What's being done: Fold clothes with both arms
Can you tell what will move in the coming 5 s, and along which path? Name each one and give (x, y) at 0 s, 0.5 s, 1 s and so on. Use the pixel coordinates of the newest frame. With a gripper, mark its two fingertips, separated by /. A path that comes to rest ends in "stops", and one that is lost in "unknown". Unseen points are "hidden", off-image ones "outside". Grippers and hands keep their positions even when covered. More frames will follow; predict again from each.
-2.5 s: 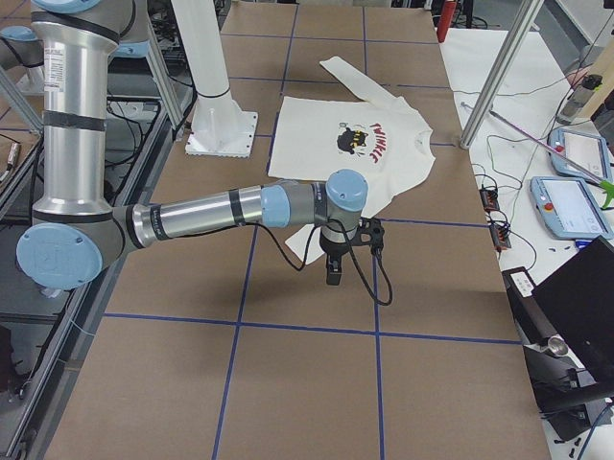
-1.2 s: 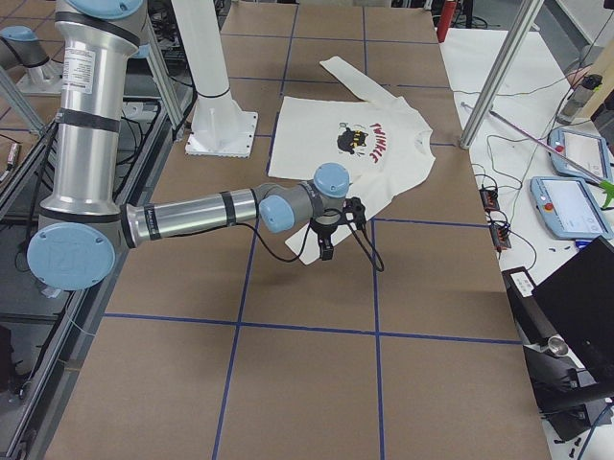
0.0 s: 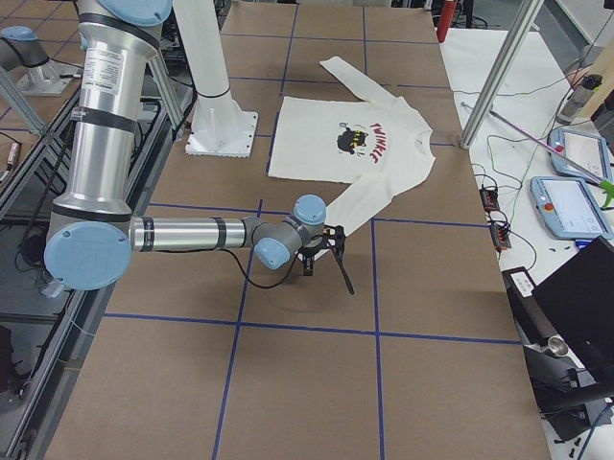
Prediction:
robot's left gripper: outside outside outside outside outside outside outside outside (349, 14)/(348, 20) (340, 37)/(341, 44) (338, 50)/(338, 57)
robot's right gripper: (308, 252)/(308, 272) (306, 256)/(305, 269) (306, 249)/(306, 250) (332, 170)/(332, 171) (352, 106)/(352, 106) (360, 97)/(360, 97) (362, 94)/(362, 94) (361, 88)/(361, 89) (359, 74)/(356, 88) (355, 89)/(349, 109) (353, 106)/(347, 127)

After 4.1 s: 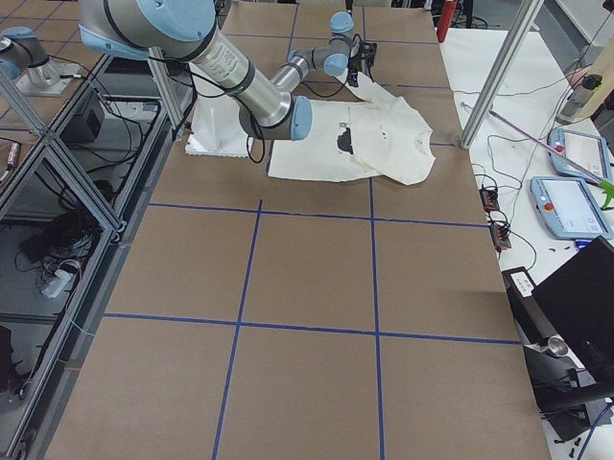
robot's left gripper: (346, 21)/(346, 27) (339, 40)/(340, 47) (337, 52)/(337, 59) (335, 57)/(335, 62) (335, 60)/(335, 61) (340, 60)/(340, 60) (360, 72)/(360, 72) (370, 120)/(370, 120) (352, 152)/(353, 153) (355, 124)/(360, 127) (362, 86)/(364, 89)
robot's right gripper: (358, 71)/(353, 89) (355, 95)/(349, 115) (353, 107)/(347, 128) (352, 108)/(347, 129) (352, 108)/(346, 129) (352, 116)/(347, 138) (360, 147)/(358, 170) (358, 168)/(358, 193) (356, 171)/(356, 196) (348, 158)/(347, 181) (307, 144)/(301, 163)

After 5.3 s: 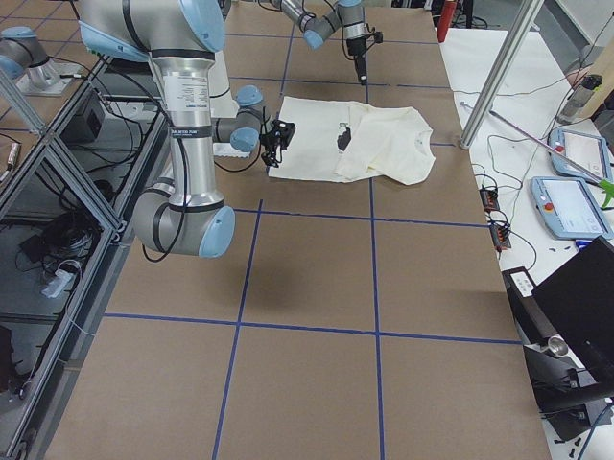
robot's left gripper: (362, 83)/(364, 87) (361, 83)/(363, 87) (360, 84)/(363, 87) (360, 83)/(363, 87) (336, 88)/(340, 91) (300, 96)/(305, 102) (285, 95)/(290, 103) (283, 96)/(288, 104) (283, 97)/(287, 104) (285, 100)/(285, 101) (274, 93)/(274, 93)
robot's right gripper: (286, 150)/(279, 166) (274, 160)/(266, 173) (271, 168)/(264, 179) (268, 173)/(266, 175) (266, 171)/(266, 171) (266, 168)/(266, 168) (266, 168)/(266, 168) (266, 169)/(266, 169) (266, 169)/(266, 169) (266, 168)/(266, 168) (257, 163)/(257, 163)

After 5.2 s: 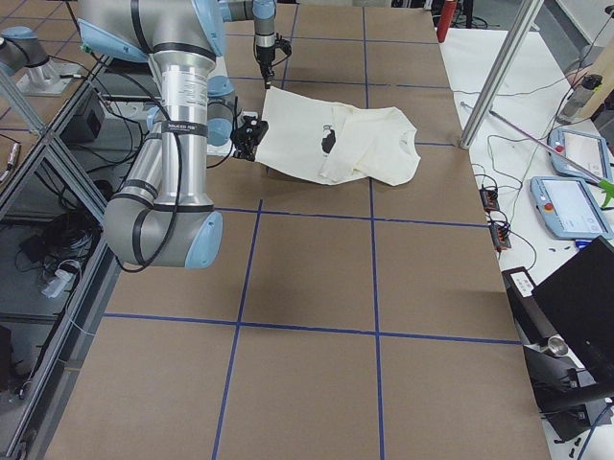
white long-sleeved shirt: (337, 140) (345, 142) (354, 143) (363, 144) (370, 144) stops
robot's left gripper: (267, 90)/(267, 90) (283, 89)/(283, 89) (318, 91)/(318, 91) (350, 84)/(351, 84) (370, 91)/(370, 91) (382, 96)/(382, 96) (386, 98)/(386, 98) (387, 99)/(387, 99) (388, 96)/(391, 99) (385, 90)/(389, 93) (384, 88)/(388, 91)
robot's right gripper: (253, 160)/(253, 160) (279, 149)/(279, 149) (333, 152)/(333, 152) (372, 166)/(372, 166) (389, 172)/(389, 172) (397, 181)/(397, 181) (398, 183)/(398, 183) (398, 180)/(398, 180) (400, 170)/(398, 175) (363, 164)/(358, 177) (348, 169)/(341, 182)

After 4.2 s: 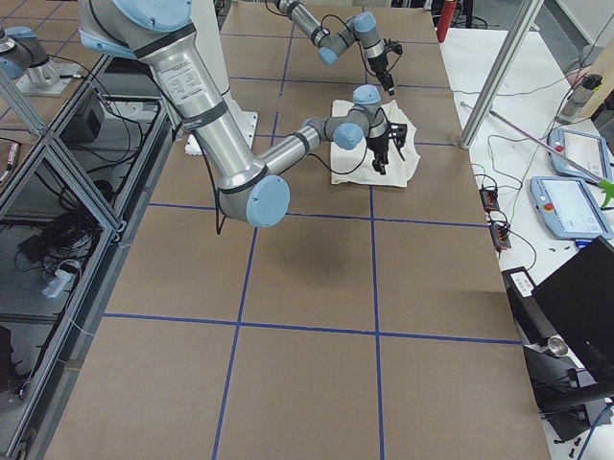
white long-sleeved shirt: (374, 144) (374, 144) (374, 144) (374, 144) (357, 148) (339, 152) (321, 158) (303, 163) stops
robot's left gripper: (387, 92)/(392, 96) (384, 88)/(388, 92) (384, 88)/(388, 91) (385, 87)/(389, 90) (386, 87)/(390, 90) (386, 86)/(390, 89) (379, 83)/(383, 84) (348, 86)/(354, 87) (318, 103)/(327, 107) (312, 110)/(320, 115) (313, 114)/(320, 119)
robot's right gripper: (385, 165)/(383, 174) (352, 167)/(346, 180) (346, 168)/(339, 181) (342, 172)/(335, 183) (336, 176)/(336, 177) (293, 159)/(293, 159) (233, 155)/(232, 156) (244, 143)/(239, 158) (295, 130)/(287, 150) (317, 133)/(309, 154) (319, 134)/(311, 155)

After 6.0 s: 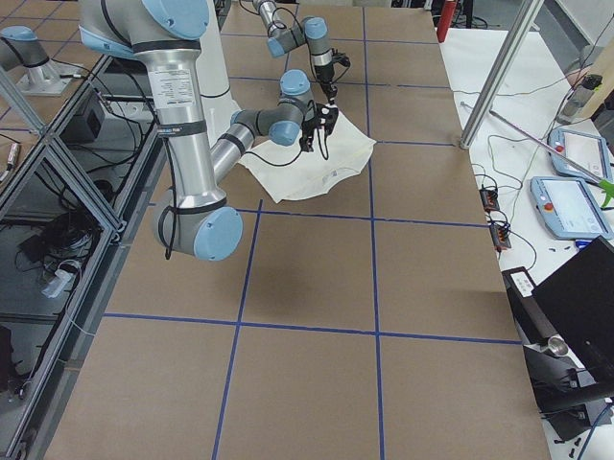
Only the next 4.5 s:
white long-sleeved shirt: (309, 156) (334, 146) (357, 136) stops
robot's left gripper: (331, 106)/(331, 106) (376, 97)/(376, 98) (403, 101)/(404, 101) (387, 88)/(392, 91) (383, 87)/(388, 89) (382, 88)/(387, 90) (381, 88)/(387, 91) (381, 88)/(386, 91) (380, 88)/(386, 91) (371, 92)/(376, 94)
robot's right gripper: (319, 130)/(311, 151) (321, 128)/(313, 149) (323, 127)/(315, 147) (316, 134)/(306, 152) (308, 140)/(298, 156) (305, 144)/(297, 157) (305, 146)/(298, 157) (306, 147)/(299, 158) (303, 152)/(303, 152) (303, 144)/(303, 144)

